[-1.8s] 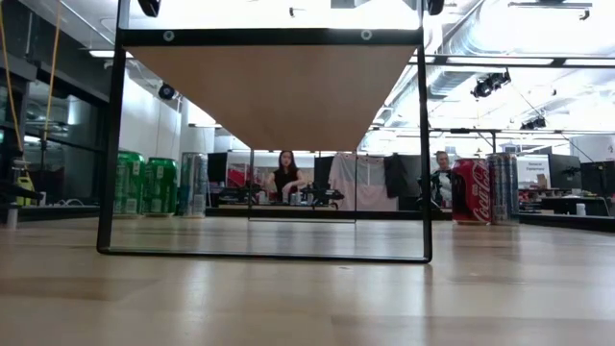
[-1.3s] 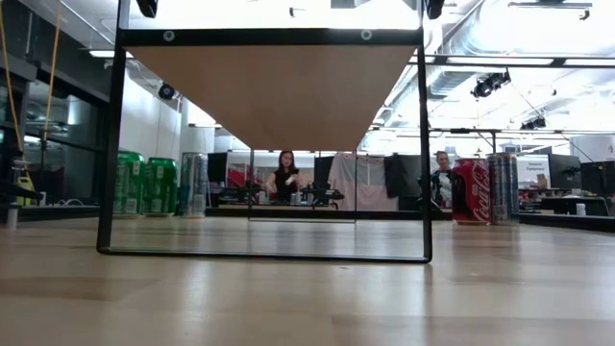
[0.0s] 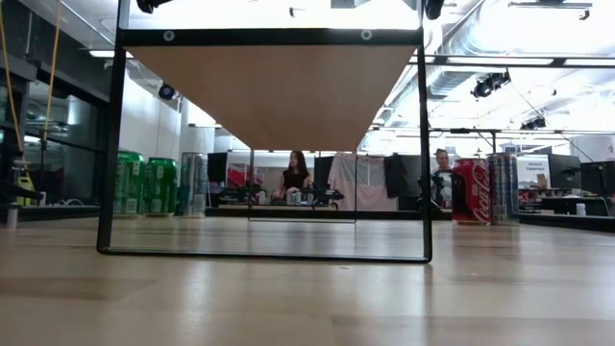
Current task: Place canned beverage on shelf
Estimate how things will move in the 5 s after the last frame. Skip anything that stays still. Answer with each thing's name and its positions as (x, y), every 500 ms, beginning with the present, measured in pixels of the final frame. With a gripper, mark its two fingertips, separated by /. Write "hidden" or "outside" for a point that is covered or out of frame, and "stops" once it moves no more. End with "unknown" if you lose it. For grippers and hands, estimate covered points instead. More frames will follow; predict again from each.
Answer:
right gripper: (429, 19)/(436, 18) (430, 21)/(437, 20) (431, 24)/(438, 23) (437, 35)/(444, 34) (441, 42)/(449, 41) (442, 43)/(450, 41) (442, 43)/(450, 41) (442, 43)/(450, 41) (442, 43)/(450, 41) (439, 36)/(447, 34) (436, 26)/(444, 25)

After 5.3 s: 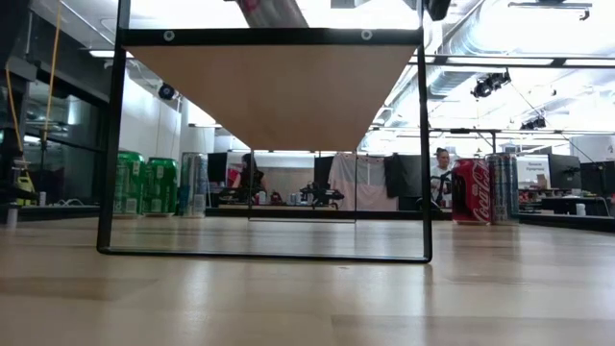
silver Diet Coke can: (273, 13) (273, 17) (280, 24) (293, 30) (301, 31) (305, 37) (309, 43) (308, 47) (307, 51) (313, 48) (314, 47)
left gripper: outside outside (272, 27)/(281, 27) (290, 31)/(297, 31) (302, 30)/(303, 32) (308, 34)/(301, 37) (315, 38)/(299, 41) (313, 43)/(296, 44) (309, 45)/(292, 45) (294, 29)/(278, 26) outside
right gripper: (433, 20)/(442, 19) (412, 57)/(421, 55) (401, 84)/(410, 81) (406, 90)/(415, 87) (414, 89)/(422, 86) (427, 82)/(436, 79) (441, 75)/(450, 71) (440, 75)/(449, 71) (439, 74)/(448, 70) (438, 72)/(446, 69) (434, 71)/(443, 69)

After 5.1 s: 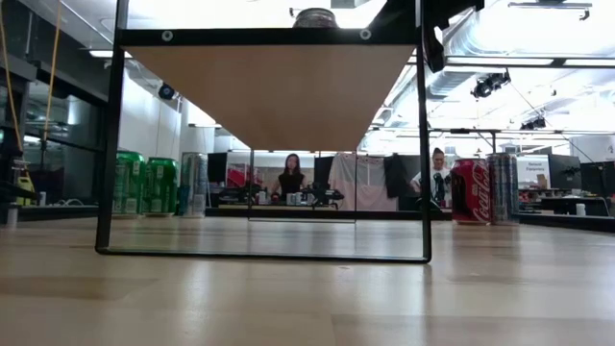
left gripper: outside (146, 9)/(152, 11) (135, 9)/(142, 11) stops
right gripper: (433, 71)/(442, 69) (424, 71)/(433, 69) (414, 89)/(427, 86) (397, 89)/(409, 85) (395, 103)/(404, 97) (392, 109)/(401, 103) (407, 105)/(416, 101) (416, 103)/(425, 99) (424, 101)/(432, 97) (439, 97)/(447, 91) (443, 95)/(450, 90)

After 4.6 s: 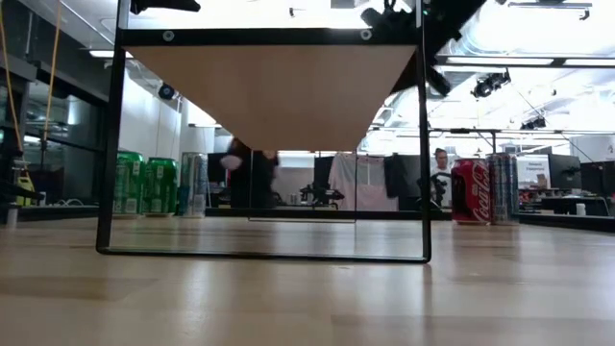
left gripper: (133, 12)/(139, 13) (133, 12)/(139, 13) (133, 12)/(139, 13) (132, 10)/(138, 12) (138, 14)/(145, 15) (163, 31)/(172, 33) (164, 25)/(175, 27) (165, 19)/(175, 21) stops
right gripper: (442, 96)/(450, 90) (443, 95)/(451, 89) (437, 95)/(445, 90) (439, 89)/(447, 85) (454, 63)/(461, 60) (456, 25)/(464, 23) (454, 20)/(462, 18) (451, 13)/(459, 11) stops

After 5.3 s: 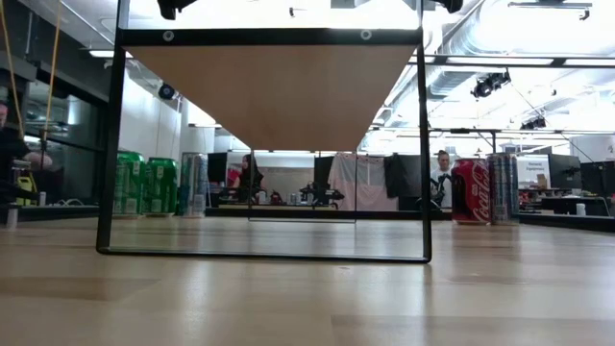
red Coca-Cola can: hidden hidden hidden hidden hidden hidden hidden (538, 43) (390, 5) (336, 13) (336, 20)
left gripper: (164, 17)/(174, 19) (164, 17)/(174, 19) (164, 17)/(174, 19) (164, 17)/(174, 19) (164, 17)/(174, 19) (164, 17)/(174, 19) (164, 17)/(174, 19) (164, 17)/(174, 19) (164, 17)/(174, 19) (165, 21)/(175, 23) (184, 29)/(198, 33)
right gripper: (451, 12)/(459, 11) (464, 5)/(472, 4) outside outside outside outside outside outside outside (334, 15)/(351, 17) (332, 10)/(349, 15)

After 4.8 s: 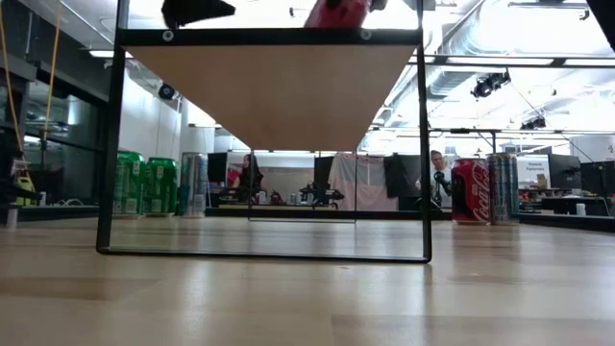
red Coca-Cola can: (334, 18) (339, 22) (338, 27) (333, 34) (336, 38) (343, 39) (343, 39) (343, 39) (340, 40) (317, 40) (268, 36)
left gripper: (167, 27)/(177, 30) (208, 32)/(229, 38) (231, 40)/(258, 42) (226, 42)/(256, 42) (194, 41)/(221, 42) (150, 40)/(170, 43) (106, 34)/(118, 38) stops
right gripper: (331, 8)/(348, 13) (334, 13)/(350, 18) (332, 20)/(350, 24) (320, 13)/(357, 21) outside outside outside (419, 41)/(429, 40) (400, 56)/(412, 53) (312, 40)/(327, 42) (274, 34)/(288, 37)

